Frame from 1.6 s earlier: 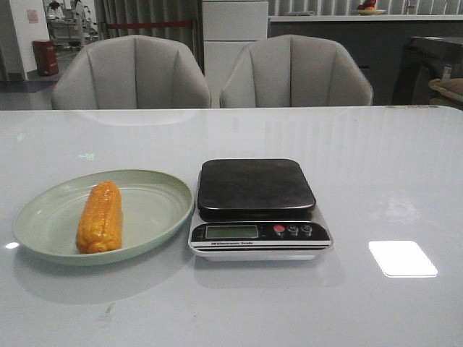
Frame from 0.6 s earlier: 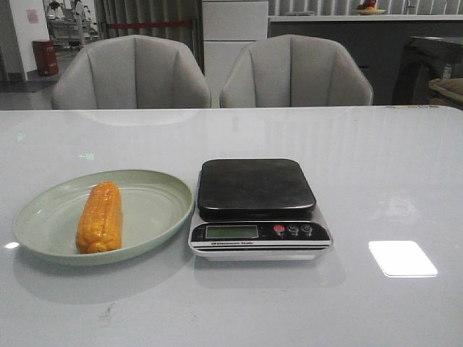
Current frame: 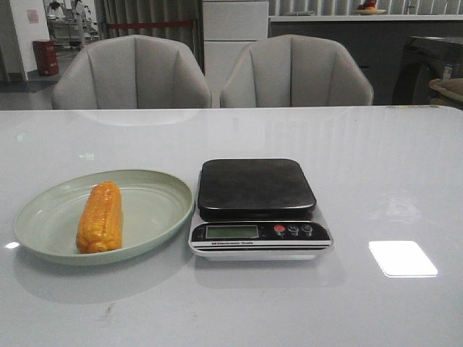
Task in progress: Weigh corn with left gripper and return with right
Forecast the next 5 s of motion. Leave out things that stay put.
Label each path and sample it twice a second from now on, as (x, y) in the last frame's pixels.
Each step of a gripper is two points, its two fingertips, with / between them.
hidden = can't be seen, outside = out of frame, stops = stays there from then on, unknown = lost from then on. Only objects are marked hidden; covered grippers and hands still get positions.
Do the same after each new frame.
orange corn cob: (100, 218) (100, 218) (100, 218) (100, 218) (100, 218) (111, 204) (165, 156) (223, 163) (251, 176) stops
robot's left gripper: outside outside outside outside (65, 179)/(112, 178) (95, 236)/(131, 235) (175, 155)/(198, 153) (235, 158)/(258, 154) (247, 187)/(286, 181) (228, 117)/(272, 109) (95, 74)/(144, 64)

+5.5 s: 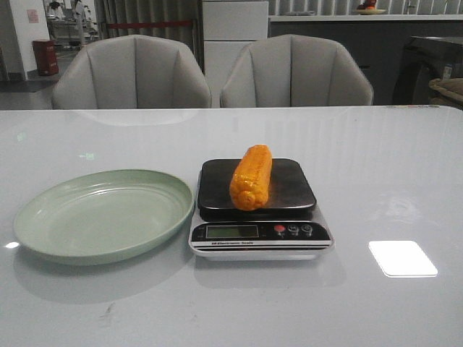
orange corn cob: (251, 178) (251, 178) (251, 178) (251, 178) (251, 178) (251, 178) (251, 178) (251, 178) (218, 187) (162, 202) (105, 218)
robot's right gripper: outside outside outside outside outside (358, 106)/(422, 120) (224, 98)/(280, 115) (228, 162)/(283, 172) (223, 201)/(263, 205) (94, 186)/(141, 189) (63, 215)/(124, 220)

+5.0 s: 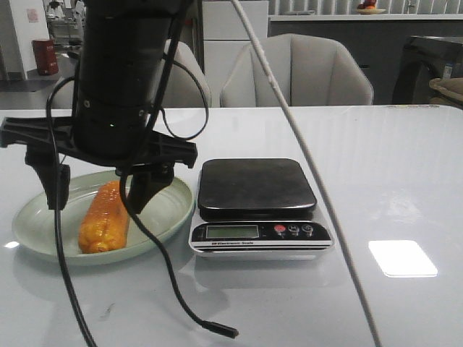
robot's right gripper: (63, 215)/(124, 220) (143, 92)/(204, 92) (245, 26)/(311, 32) (451, 33)/outside outside outside outside stops

